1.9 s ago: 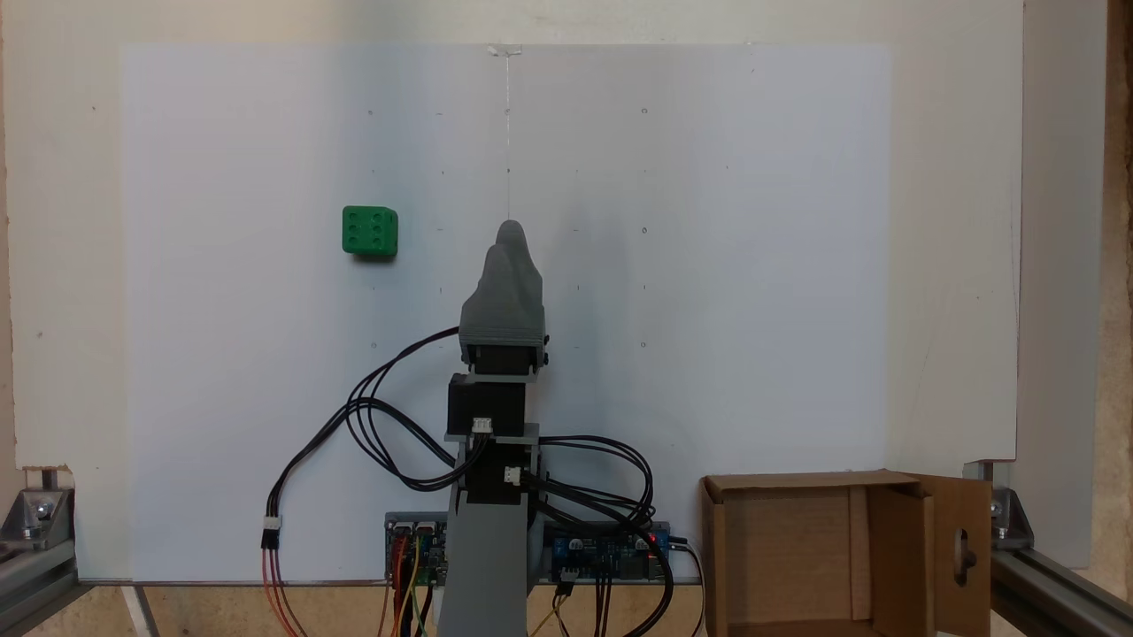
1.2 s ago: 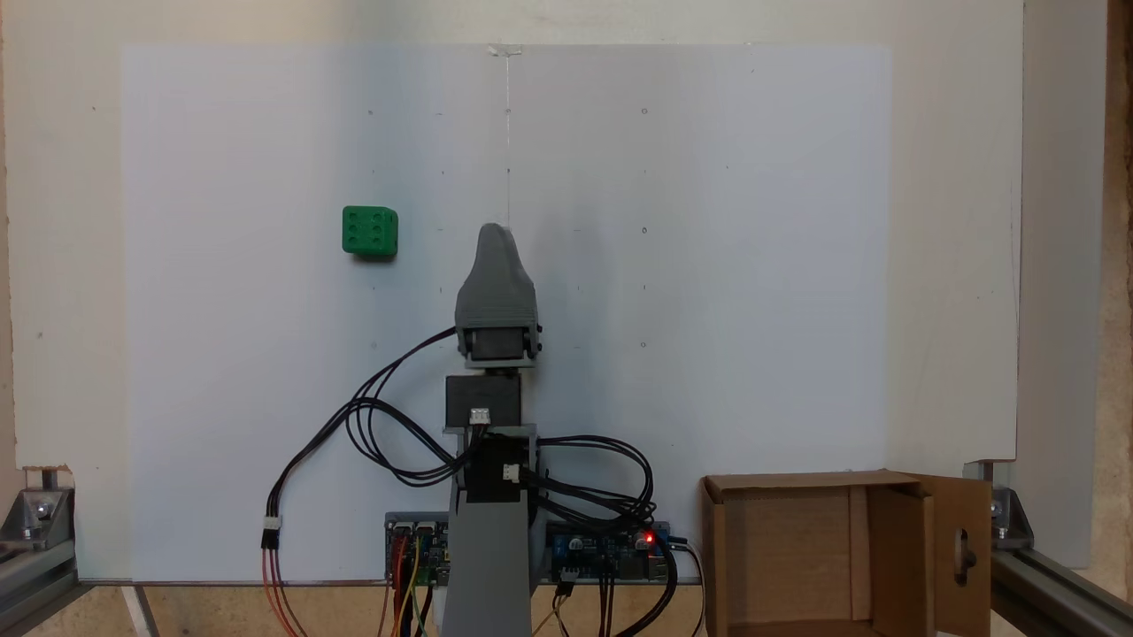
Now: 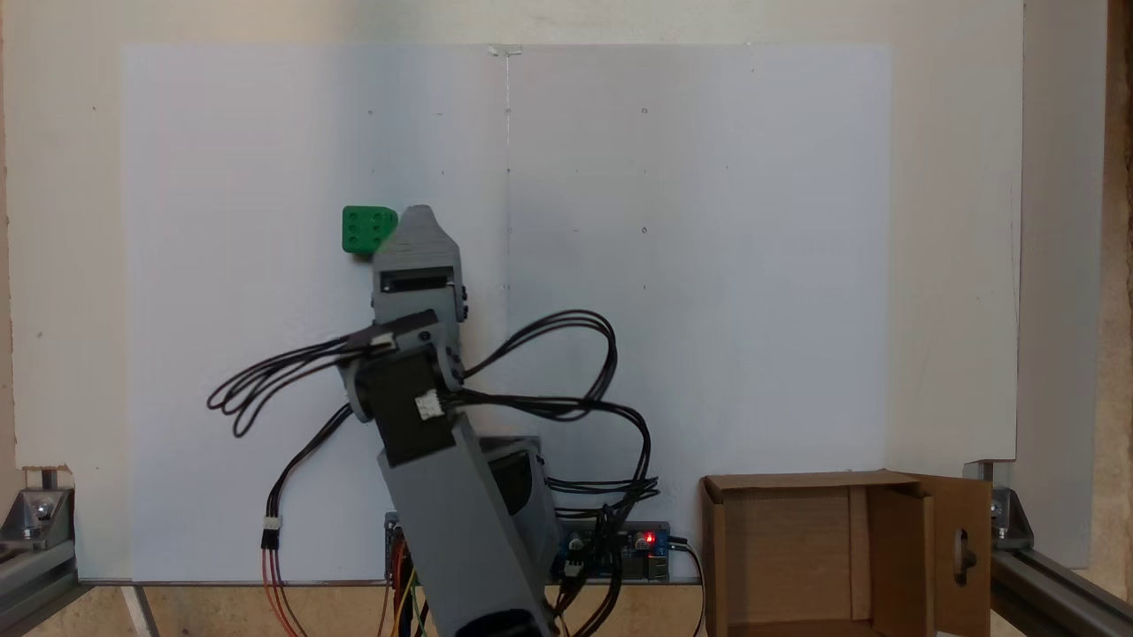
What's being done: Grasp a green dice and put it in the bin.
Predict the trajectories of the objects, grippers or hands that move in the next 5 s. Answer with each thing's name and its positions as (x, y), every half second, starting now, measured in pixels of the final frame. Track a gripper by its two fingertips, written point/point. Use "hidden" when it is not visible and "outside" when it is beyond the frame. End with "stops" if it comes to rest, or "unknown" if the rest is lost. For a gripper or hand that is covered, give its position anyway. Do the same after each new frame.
gripper: (414, 210)/(422, 285) (368, 154)/(369, 235) (365, 161)/(361, 241) (368, 181)/(366, 259) (349, 184)/(351, 260) (340, 178)/(339, 253) (372, 198)/(366, 271) (380, 199)/(367, 272) (380, 192)/(363, 264) (377, 193)/(361, 262) (370, 193)/(355, 258)

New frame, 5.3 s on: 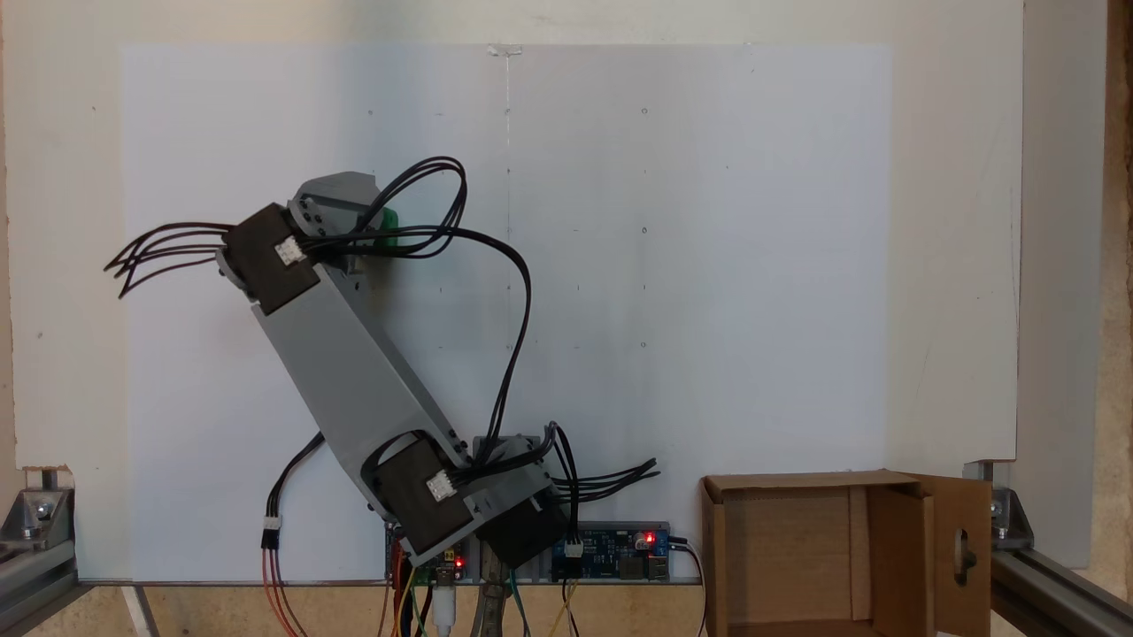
gripper: (365, 192)/(352, 257) (359, 195)/(348, 260) (338, 189)/(331, 254) (341, 192)/(337, 257) (355, 192)/(349, 255) (366, 192)/(359, 254) (373, 194)/(366, 255) (383, 212)/(377, 262) (379, 205)/(373, 254) (378, 213)/(374, 251) (379, 206)/(375, 239)

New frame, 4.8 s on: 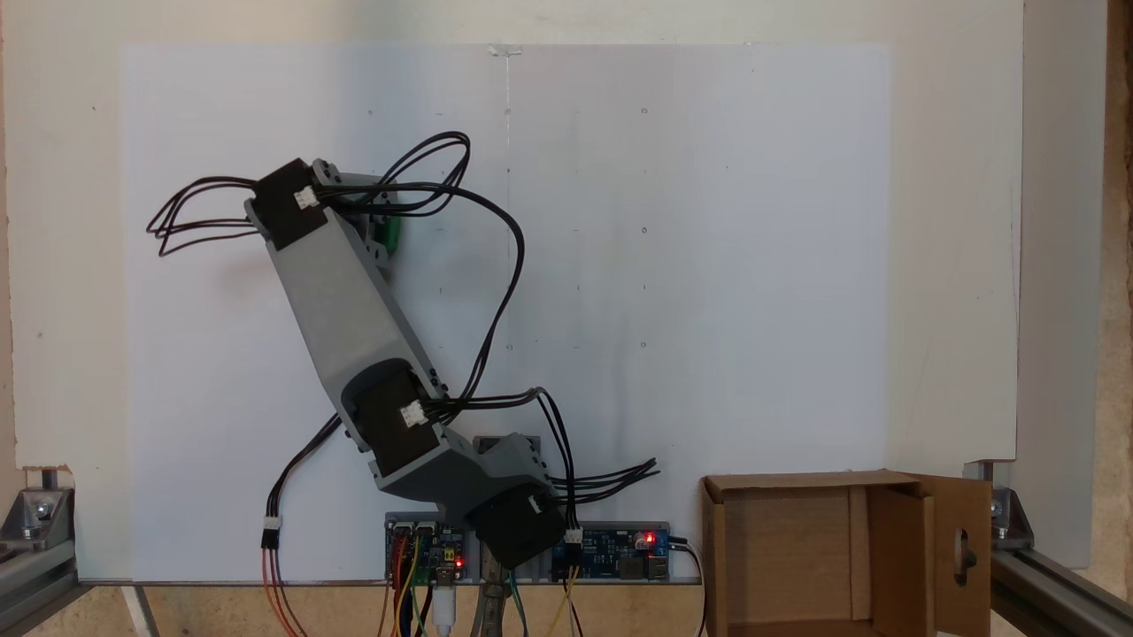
green dice: (374, 228) (374, 228) hidden hidden (756, 522) (791, 526) (824, 552) (824, 572) stops
gripper: (381, 201)/(375, 239) (380, 208)/(376, 240) (434, 160)/(421, 196) (678, 279)/(651, 308) (805, 523)/(763, 527) (825, 526)/(787, 530) (862, 552)/(825, 552) (868, 580)/(829, 578) (866, 600)/(807, 588) (833, 547)/(764, 530) (825, 427)/(751, 427)

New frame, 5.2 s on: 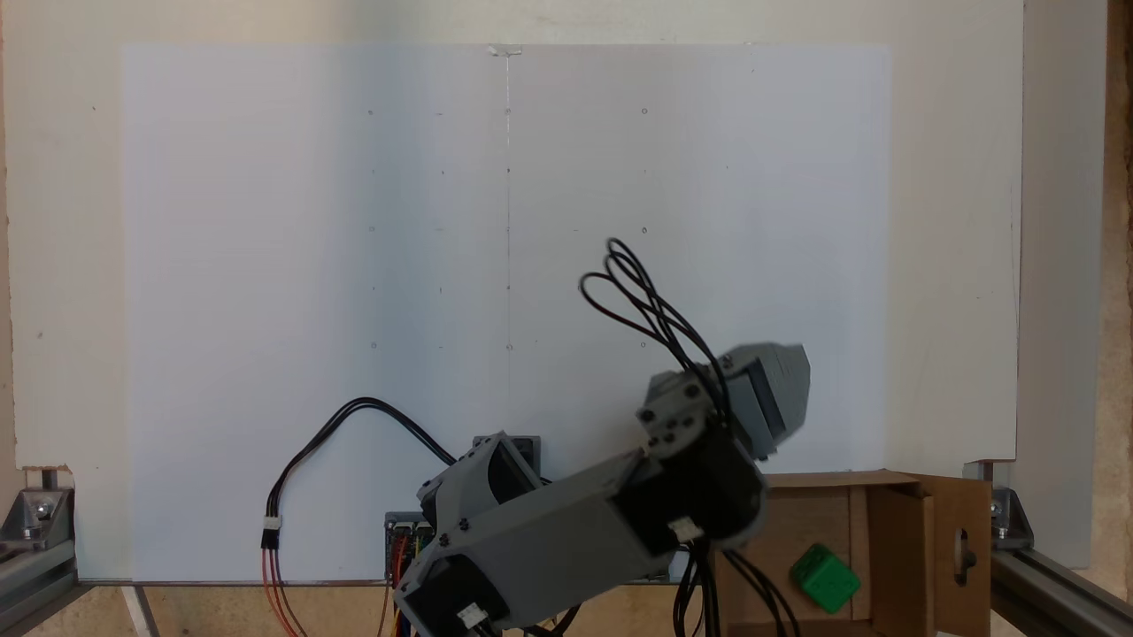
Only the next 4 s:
gripper: (790, 349)/(710, 371) (584, 201)/(544, 274) (533, 175)/(510, 235) (553, 172)/(528, 213) (549, 201)/(527, 219) (542, 261)/(523, 246) (537, 297)/(519, 260) (537, 297)/(519, 260) (493, 294)/(505, 258)

